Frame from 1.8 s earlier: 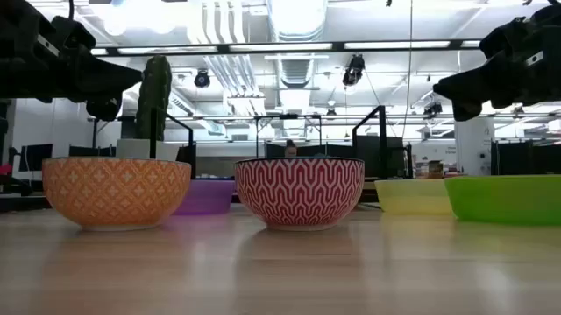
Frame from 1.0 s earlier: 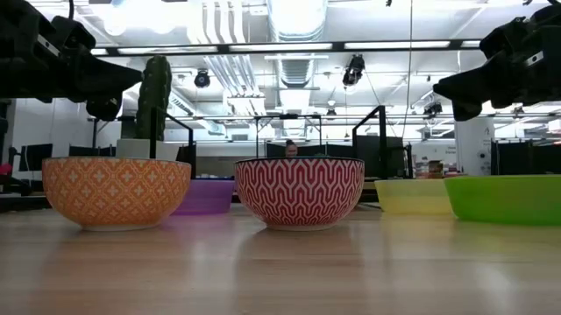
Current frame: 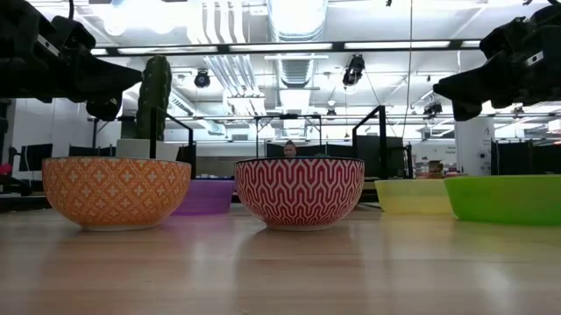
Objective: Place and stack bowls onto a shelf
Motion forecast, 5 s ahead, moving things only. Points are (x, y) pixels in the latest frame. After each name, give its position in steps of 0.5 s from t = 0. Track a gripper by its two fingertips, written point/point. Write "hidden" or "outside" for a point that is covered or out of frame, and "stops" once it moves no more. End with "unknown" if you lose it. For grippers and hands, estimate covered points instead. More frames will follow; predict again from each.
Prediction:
robot's left gripper: (139, 77)/(139, 77) (139, 77)/(139, 77) (139, 77)/(139, 77) (139, 77)/(139, 77) (139, 65)/(139, 65) (127, 7)/(127, 7) (141, 9)/(141, 9) (158, 24)/(158, 24) (155, 3)/(155, 3) (157, 12)/(157, 12) (145, 3)/(145, 3)
robot's right gripper: (439, 99)/(435, 101) (439, 98)/(435, 101) (439, 99)/(435, 101) (439, 99)/(435, 101) (432, 101)/(430, 105) (419, 43)/(417, 48) (390, 10)/(388, 15) outside (341, 28)/(341, 32) (291, 36)/(292, 40) (290, 101)/(291, 102)

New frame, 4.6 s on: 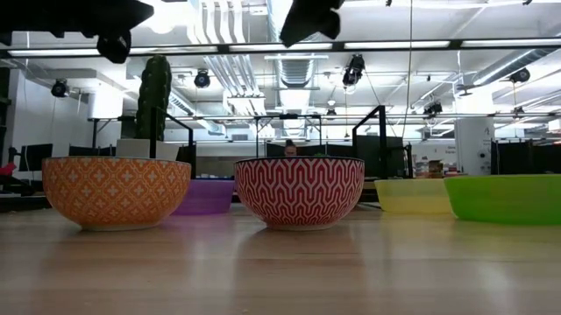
blue-and-white patterned bowl: hidden hidden hidden hidden hidden (296, 148) (289, 119) (297, 137) (305, 155) (306, 163) (305, 166)
robot's left gripper: (153, 12)/(153, 12) (144, 1)/(144, 1) outside outside (145, 1)/(145, 1) stops
robot's right gripper: (284, 43)/(285, 47) (293, 116)/(293, 117) (295, 157)/(295, 156) (281, 183)/(287, 182) (289, 198)/(290, 198) (283, 135)/(283, 135) (273, 124)/(273, 124) (291, 151)/(291, 151) (291, 161)/(292, 161) (290, 166)/(294, 165) (278, 142)/(284, 143)

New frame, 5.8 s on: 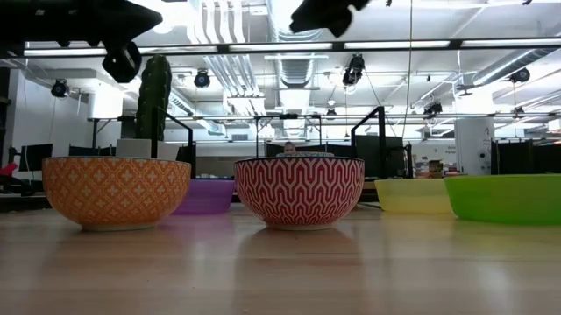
orange patterned bowl: (117, 192) (117, 192) (117, 192) (117, 192) (117, 192) (116, 192) (113, 192) (138, 157) (218, 82) (258, 52) (274, 69)
robot's left gripper: (161, 18)/(161, 18) (173, 5)/(173, 5) (138, 72)/(138, 72) (109, 128)/(107, 126) (117, 159)/(109, 160) (128, 173)/(122, 175) (121, 201)/(117, 204) (132, 165)/(131, 165) (212, 100)/(212, 100) (244, 63)/(244, 63) (254, 92)/(254, 92)
robot's right gripper: (299, 23)/(297, 30) (343, 44)/(340, 49) (354, 35)/(351, 39) (359, 60)/(355, 64) (362, 67)/(358, 70) (362, 73)/(359, 76) (362, 73)/(359, 76) (362, 72)/(358, 75) (367, 36)/(363, 38) (394, 37)/(389, 39) (402, 30)/(398, 33)

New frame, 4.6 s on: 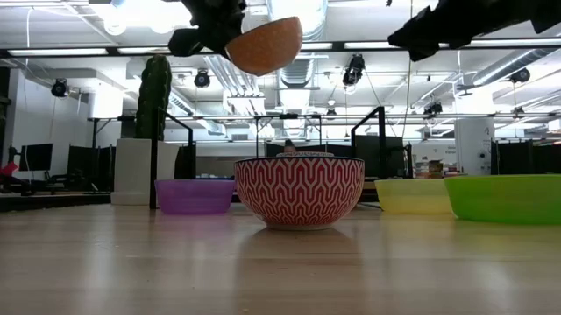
orange patterned bowl: (265, 46) (276, 74) (288, 102) (295, 119) (299, 129) (302, 137) (303, 144) (303, 150) (304, 154) stops
robot's left gripper: (245, 66)/(245, 65) (254, 100)/(254, 100) (267, 119)/(267, 119) (281, 128)/(281, 128) (281, 136)/(281, 136) (281, 142)/(282, 142) (282, 147)/(282, 147) (282, 150)/(283, 150) (284, 153)/(285, 152) (284, 153)/(286, 153) (283, 134)/(290, 131)
robot's right gripper: (396, 34)/(391, 37) (403, 30)/(398, 33) (405, 35)/(400, 38) (404, 35)/(400, 38) (403, 32)/(399, 35) (403, 31)/(398, 34) (403, 31)/(399, 34) (403, 31)/(398, 34) (403, 31)/(398, 34) (403, 31)/(398, 34) (398, 12)/(394, 15)

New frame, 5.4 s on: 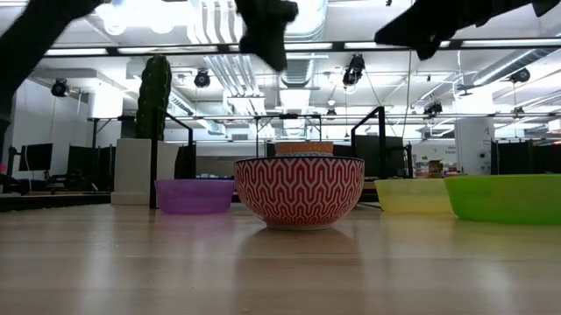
purple plastic bowl: (195, 197) (195, 197) (195, 197) (195, 197) (195, 197) (195, 197) (195, 197) (195, 197) (191, 194) (215, 156) (228, 144)
robot's left gripper: (279, 69)/(282, 66) (261, 27)/(262, 21) (222, 35)/(222, 28) (201, 44)/(201, 37) (202, 43)/(202, 36) (204, 66)/(204, 57) (172, 140)/(167, 137) (185, 193)/(179, 199) (181, 205)/(180, 205) (214, 136)/(213, 136) (226, 144)/(226, 144)
robot's right gripper: (374, 40)/(373, 43) (339, 56)/(339, 56) (303, 106)/(303, 106) (299, 138)/(299, 138) (301, 133)/(301, 133) (305, 88)/(305, 88) (326, 65)/(326, 65) (333, 77)/(333, 77) stops

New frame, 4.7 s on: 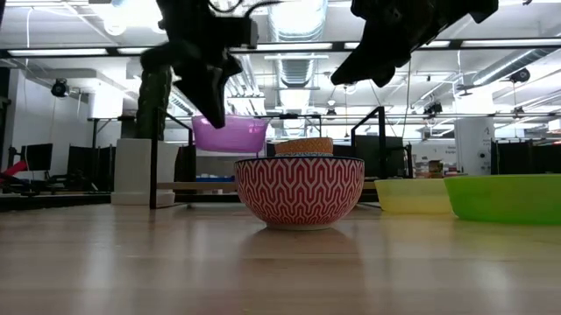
purple plastic bowl: (230, 134) (227, 151) (224, 168) stops
yellow plastic bowl: (417, 196) (417, 196) (417, 196) (417, 196) (417, 196) (417, 196) (417, 196) (402, 186) (383, 173) (364, 160) (308, 139)
robot's left gripper: (220, 127)/(220, 127) (227, 149)/(227, 149) (223, 159)/(223, 160) (225, 132)/(225, 131) (224, 41)/(221, 36) (204, 35)/(199, 31) (192, 61)/(187, 58) (184, 56)/(178, 52) (184, 55)/(179, 52) (185, 54)/(179, 51) (187, 51)/(184, 48)
robot's right gripper: (334, 79)/(334, 79) (334, 80)/(334, 80) (334, 80)/(334, 80) (335, 81)/(335, 81) (341, 66)/(341, 66) (404, 102)/(404, 102) (405, 134)/(405, 134) (389, 182)/(401, 180) (393, 192)/(394, 191) (342, 132)/(342, 132) (248, 50)/(248, 50)

